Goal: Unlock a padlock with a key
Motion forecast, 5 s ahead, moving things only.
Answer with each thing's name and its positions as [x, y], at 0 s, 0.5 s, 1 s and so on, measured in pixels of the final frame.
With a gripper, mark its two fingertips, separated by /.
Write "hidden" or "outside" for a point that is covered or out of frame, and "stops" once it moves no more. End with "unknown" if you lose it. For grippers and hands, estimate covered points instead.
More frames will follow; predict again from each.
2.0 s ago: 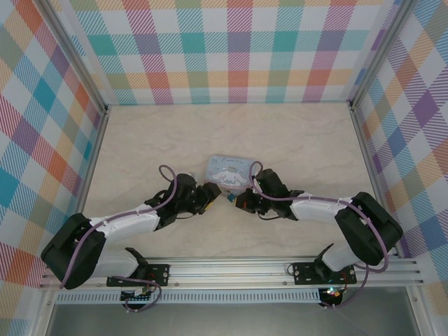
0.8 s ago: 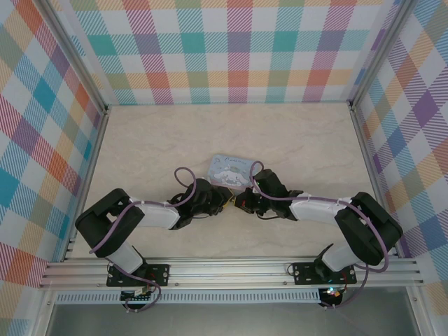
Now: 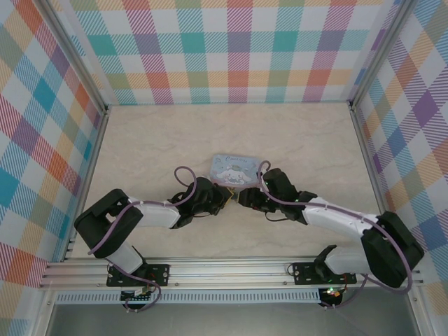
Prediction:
robot's right gripper: [240, 196]/[248, 198] [242, 193]/[254, 179] [245, 205]/[250, 191] [239, 201]/[242, 193] [237, 199]/[239, 194] [237, 195]/[238, 193] [237, 192]/[237, 192] [236, 193]/[236, 193] [239, 198]/[250, 187] [253, 196]/[268, 190] [251, 196]/[266, 191]

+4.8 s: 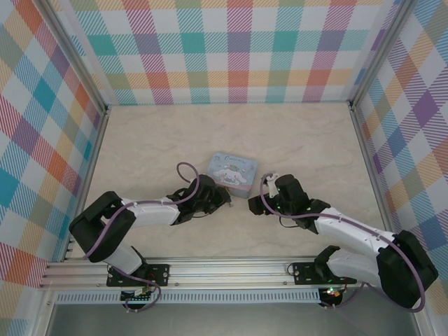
robot's left gripper: [226, 196]/[229, 194] [219, 194]/[227, 190] [187, 164]/[202, 153] [206, 169]/[219, 160] [208, 177]/[219, 167] [197, 182]/[209, 172] [196, 162]/[209, 153] [214, 154]/[227, 146] [217, 160]/[230, 152] stops
robot's right gripper: [252, 198]/[267, 192] [252, 193]/[269, 189] [251, 181]/[269, 183] [243, 170]/[260, 175] [236, 161]/[252, 166] [233, 156]/[250, 159] [252, 173]/[266, 178] [241, 194]/[250, 197] [238, 195]/[246, 197] [237, 196]/[244, 199] [235, 196]/[241, 198]

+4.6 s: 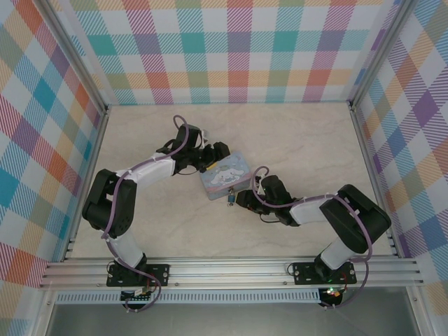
small blue padlock: [231, 197] [231, 197] [230, 197] [230, 197] [228, 197] [229, 196] [231, 195] [234, 194] [236, 193] [243, 190] [250, 195]
small silver key: [230, 204] [230, 204] [230, 204] [230, 204] [228, 203] [227, 203] [228, 202] [231, 200] [233, 198] [239, 195] [247, 201]
robot's right gripper: [237, 197]/[243, 199] [234, 195]/[239, 198] [233, 195]/[237, 197] [231, 194]/[235, 196] [231, 194]/[233, 195] [232, 194]/[233, 194] [236, 193]/[236, 193] [239, 192]/[239, 192] [242, 189]/[242, 189] [248, 186]/[248, 186] [266, 187]/[267, 187]

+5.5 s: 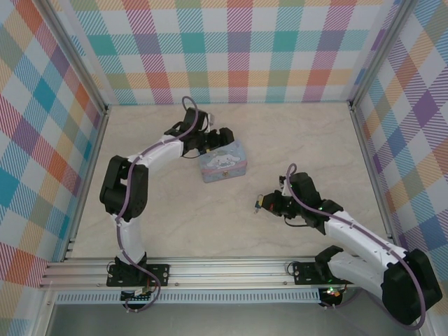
small blue padlock: [258, 203] [252, 208] [240, 210] [233, 216] stops
small silver key: [256, 211] [250, 216] [239, 218] [232, 223] stops
robot's left gripper: [215, 143]/[232, 138] [192, 132]/[214, 129] [166, 175]/[187, 169] [163, 180]/[184, 173] [163, 181]/[184, 173] [163, 181]/[184, 173] [162, 175]/[183, 167] [157, 169]/[179, 161] [144, 169]/[167, 160] [123, 176]/[149, 167] [127, 176]/[153, 170]
robot's right gripper: [262, 200]/[263, 200] [255, 206]/[255, 206] [242, 207]/[243, 207] [234, 212]/[235, 212] [234, 213]/[235, 214] [233, 213]/[236, 214] [239, 208]/[246, 210] [267, 178]/[281, 182] [296, 162]/[318, 168] [305, 166]/[328, 170] [302, 161]/[324, 163]

